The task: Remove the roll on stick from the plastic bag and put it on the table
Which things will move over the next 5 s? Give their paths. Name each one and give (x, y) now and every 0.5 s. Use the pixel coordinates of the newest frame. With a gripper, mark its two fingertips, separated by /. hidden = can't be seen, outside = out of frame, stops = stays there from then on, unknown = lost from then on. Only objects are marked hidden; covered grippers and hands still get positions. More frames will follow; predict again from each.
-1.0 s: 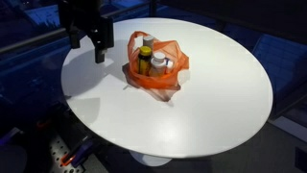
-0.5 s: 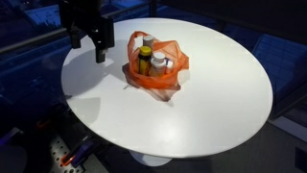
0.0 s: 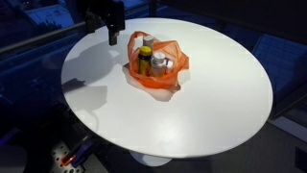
white roll-on stick: (149, 50) (149, 50) (149, 50) (149, 50) (149, 50) (149, 50) (149, 50) (149, 50) (149, 50) (150, 48) (154, 34)
gripper: (112, 45)/(92, 34) (133, 32)/(116, 22) (151, 34)/(136, 25) (161, 33)/(147, 24) (170, 36)/(156, 26) (169, 41)/(155, 31) (165, 44)/(151, 34) (160, 46)/(147, 36) (156, 47)/(145, 39) (154, 43)/(149, 39) (159, 25)/(154, 22)

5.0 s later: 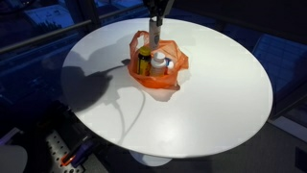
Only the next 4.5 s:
white roll-on stick: (154, 34) (150, 9) (143, 2) (135, 0) (125, 3) (110, 11) (103, 22) (106, 32) (109, 37) (110, 38)
gripper: (159, 25)/(154, 22) outside outside outside outside outside (106, 13)/(100, 11) (109, 24)/(104, 22) (112, 29)/(106, 28) (115, 26)/(103, 22)

